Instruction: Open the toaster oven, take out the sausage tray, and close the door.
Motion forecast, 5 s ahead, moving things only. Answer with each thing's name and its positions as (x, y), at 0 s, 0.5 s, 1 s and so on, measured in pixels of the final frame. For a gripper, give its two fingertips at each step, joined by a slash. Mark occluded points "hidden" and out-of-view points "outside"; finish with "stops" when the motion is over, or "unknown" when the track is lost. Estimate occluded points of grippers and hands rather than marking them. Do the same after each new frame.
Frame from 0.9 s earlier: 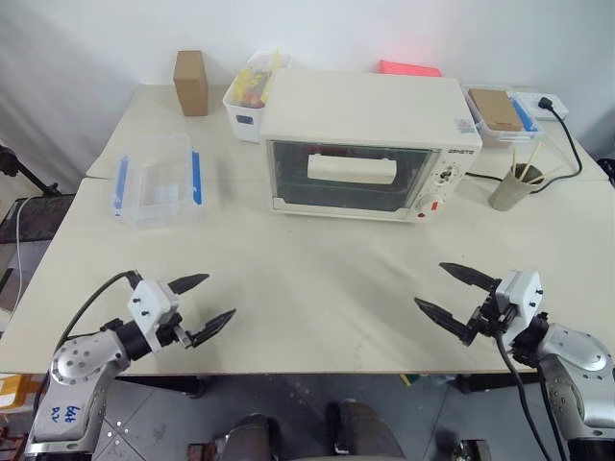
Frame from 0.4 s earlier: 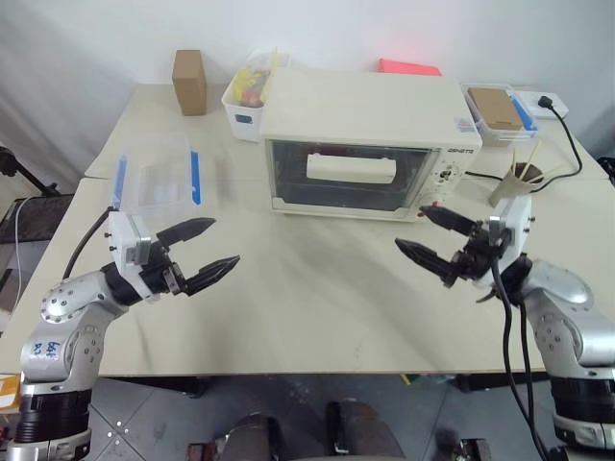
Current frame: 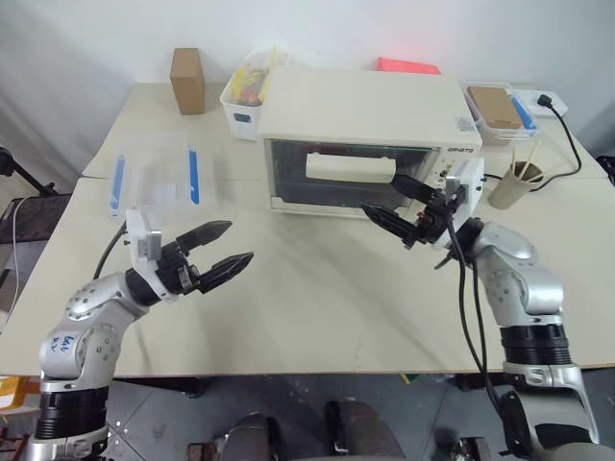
glass oven door with white handle: (346, 179) (348, 204) (344, 221) (340, 239) (333, 250) (333, 250) (325, 250) (324, 248) (318, 242) (326, 241) (327, 241)
metal baking tray: (346, 166) (344, 166) (347, 167) (349, 168) (345, 168) (346, 167) (338, 165) (337, 164) (331, 177) (341, 221) (340, 228)
red sausage: (325, 150) (323, 148) (326, 149) (330, 149) (326, 149) (327, 148) (319, 147) (317, 145) (312, 158) (321, 199) (320, 205)
red sausage: hidden (368, 167) (371, 168) (375, 169) (370, 168) (372, 168) (364, 166) (363, 165) (358, 183) (375, 224) (376, 223)
left gripper: (233, 222)/(254, 254) (219, 206)/(243, 230) (248, 216)/(263, 232) (278, 226)/(284, 235) (293, 237)/(296, 243) (270, 231)/(283, 251) (244, 213)/(271, 242) (258, 156)/(283, 187) (268, 146)/(290, 171) (266, 158)/(284, 180) (268, 184)/(280, 200)
right gripper: (388, 179)/(360, 204) (378, 219)/(346, 262) (413, 247)/(380, 287) (448, 276)/(415, 312) (462, 265)/(425, 301) (387, 181)/(353, 219) (352, 162)/(341, 182) (340, 173)/(337, 182) (330, 193)/(330, 199) (344, 240)/(346, 247) (344, 250)/(346, 257)

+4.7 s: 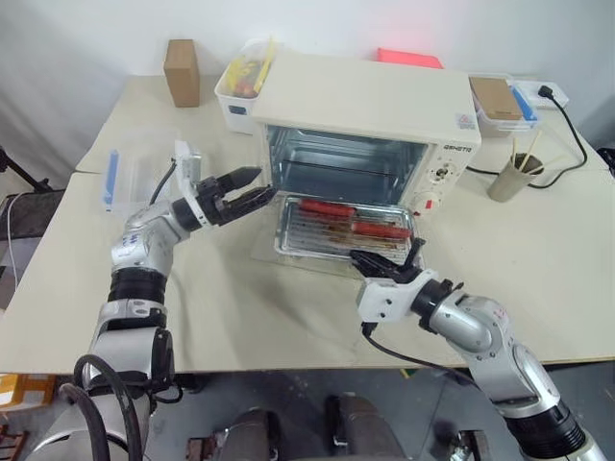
glass oven door with white handle: (327, 241) (327, 241) (327, 242) (326, 242) (324, 242) (320, 242) (326, 225) (343, 184) (356, 176) (363, 179) (362, 181)
metal baking tray: (344, 230) (337, 226) (329, 222) (316, 219) (272, 223) (213, 233) (172, 241) (191, 249) (255, 261) (331, 277) (344, 288)
red sausage: (327, 207) (316, 204) (305, 200) (293, 208) (257, 232) (188, 252) (158, 262) (174, 268) (229, 273) (305, 278) (326, 285)
red sausage: (381, 230) (372, 218) (364, 207) (352, 206) (306, 214) (222, 228) (176, 236) (173, 252) (235, 261) (315, 273) (335, 281)
left gripper: (262, 169)/(278, 189) (272, 193)/(281, 208) (281, 218)/(284, 226) (277, 230)/(275, 236) (233, 237)/(231, 243) (182, 257)/(181, 263) (153, 270)/(155, 277) (170, 275)/(171, 281) (222, 278)/(221, 284) (294, 281)/(291, 286) (311, 284)/(307, 287)
right gripper: (350, 252)/(351, 258) (341, 249)/(343, 256) (331, 246)/(334, 254) (337, 245)/(338, 259) (390, 254)/(381, 282) (400, 275)/(400, 278) (386, 255)/(386, 258) (419, 222)/(411, 239) (452, 260)/(429, 303) (490, 303)/(462, 346) (498, 314)/(465, 355)

